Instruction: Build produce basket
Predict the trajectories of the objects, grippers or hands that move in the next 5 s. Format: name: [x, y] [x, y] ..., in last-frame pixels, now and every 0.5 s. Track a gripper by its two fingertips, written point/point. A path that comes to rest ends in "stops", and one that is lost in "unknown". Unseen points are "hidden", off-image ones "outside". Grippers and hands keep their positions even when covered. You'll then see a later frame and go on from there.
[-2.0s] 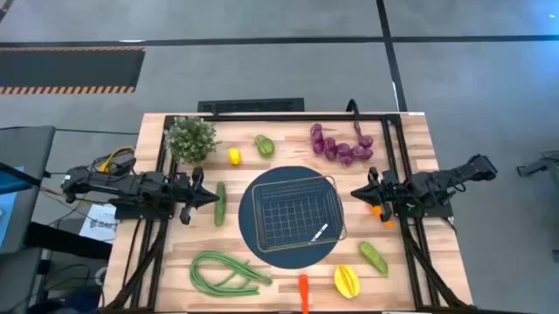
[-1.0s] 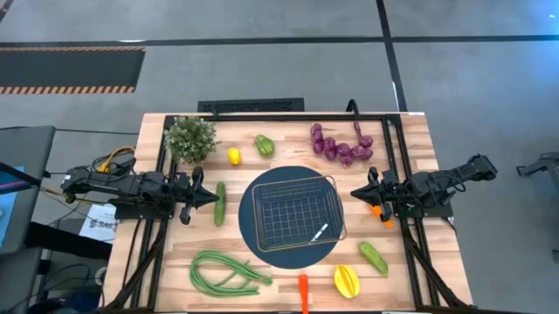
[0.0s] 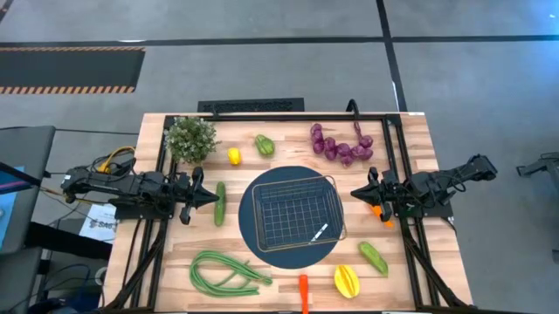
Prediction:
robot's left gripper: [219, 199]/[219, 199] [219, 199]/[219, 199] [217, 174]/[217, 174] [215, 172]/[215, 172] [215, 173]/[215, 173] [215, 174]/[215, 174] [217, 175]/[217, 175] stops
robot's right gripper: [352, 194]/[351, 193] [352, 194]/[351, 193] [356, 172]/[355, 171] [357, 163]/[357, 162] [364, 158]/[364, 157] [370, 161]/[371, 160] [375, 190]/[380, 187] [376, 204]/[382, 201] [373, 211]/[384, 204] [371, 209]/[383, 203] [365, 213]/[377, 210]

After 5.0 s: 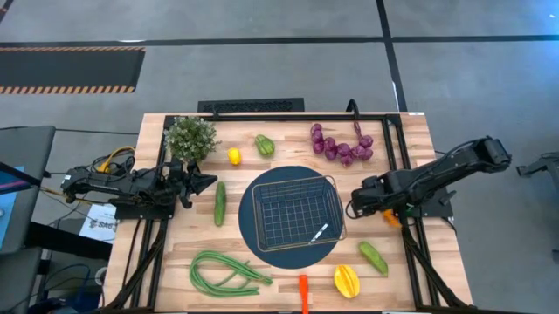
orange chili pepper: [386, 214] [385, 212] [386, 215] [389, 218] [390, 218] [388, 216] [384, 209] hidden [309, 173] [301, 201] hidden
robot's right gripper: [365, 213]/[377, 210] [370, 214]/[383, 210] [376, 220]/[388, 217] [380, 224]/[392, 222] [385, 224]/[396, 219] [390, 220]/[391, 220] [384, 213]/[384, 213] [367, 198]/[367, 198] [316, 180]/[316, 180] [298, 214]/[298, 214] [309, 225]/[309, 225]

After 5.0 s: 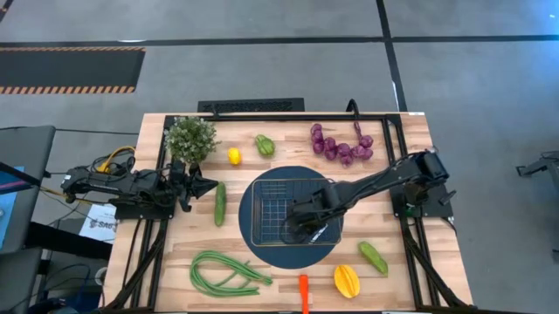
robot's right gripper: [309, 225]/[309, 225] [314, 228]/[314, 228] [314, 227]/[314, 227] [313, 226]/[313, 225] [312, 226]/[313, 224] [309, 223]/[311, 221] [326, 174]/[330, 171] [329, 150]/[340, 140] [328, 140]/[338, 131] [347, 159]/[357, 151] [336, 157]/[345, 150]

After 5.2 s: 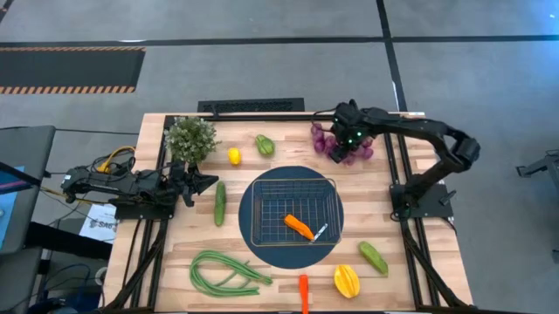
string of purple onions: [341, 146] [342, 145] [343, 144] [343, 144] [339, 145] [332, 124] [309, 168] [295, 201] [295, 213] [297, 217] [297, 218]
robot's right gripper: [334, 157]/[343, 150] [336, 157]/[345, 149] [340, 153]/[350, 144] [340, 157]/[348, 149] [338, 154]/[343, 149] [336, 135]/[341, 130] [320, 181]/[323, 175] [307, 214]/[310, 206] [302, 221]/[306, 213] [300, 224]/[303, 217] [295, 228]/[302, 211]

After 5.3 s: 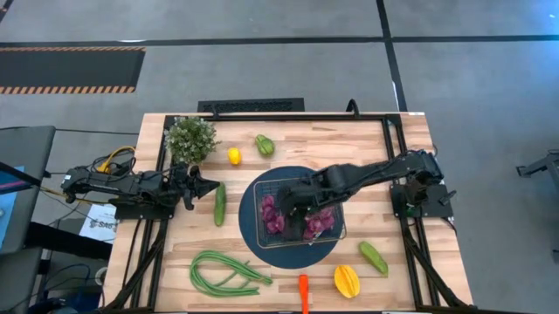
green cucumber: [220, 203] [220, 203] [220, 203] [220, 203] [220, 203] [218, 203] [222, 202] [219, 200] [224, 167] [276, 176] [296, 196]
robot's left gripper: [220, 184]/[220, 184] [210, 185]/[210, 185] [217, 199]/[217, 199] [218, 206]/[218, 206] [213, 203]/[221, 207] [210, 205]/[221, 210] [215, 204]/[227, 209] [217, 202]/[221, 204] [224, 172]/[227, 175] [275, 184]/[277, 188] [291, 201]/[291, 206]
robot's right gripper: [285, 219]/[291, 201] [300, 177]/[309, 158] [331, 121]/[343, 102] [383, 91]/[397, 78] [374, 98]/[384, 85] [368, 100]/[376, 87] [365, 101]/[373, 87] [365, 100]/[373, 88] [366, 98]/[372, 90] [368, 92]/[369, 91] [365, 93]/[365, 92]

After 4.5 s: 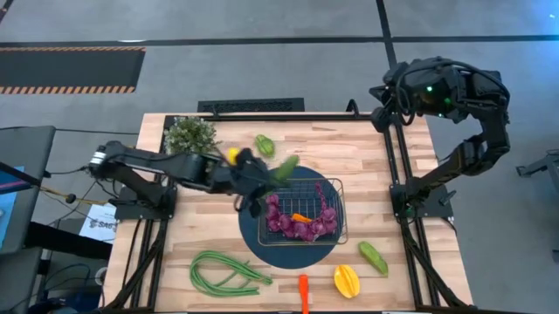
green cucumber: [276, 176] [296, 196] [300, 201] [299, 202] [299, 205] stops
robot's left gripper: [275, 184]/[277, 188] [291, 201]/[291, 206] [291, 200]/[291, 204] [291, 205]/[291, 209] [289, 204]/[291, 214] [290, 193]/[293, 206] [260, 211]/[262, 225] [229, 232]/[231, 245] [219, 244]/[216, 256] [221, 247]/[216, 259] [220, 252]/[216, 264]
robot's right gripper: [368, 92]/[369, 91] [365, 93]/[365, 92] [358, 96]/[359, 96] [358, 100]/[358, 100] [357, 102]/[358, 101] [357, 102]/[358, 101] [357, 102]/[358, 101] [352, 114]/[353, 112] [351, 121]/[352, 119] [349, 123]/[350, 121] [341, 126]/[342, 124]

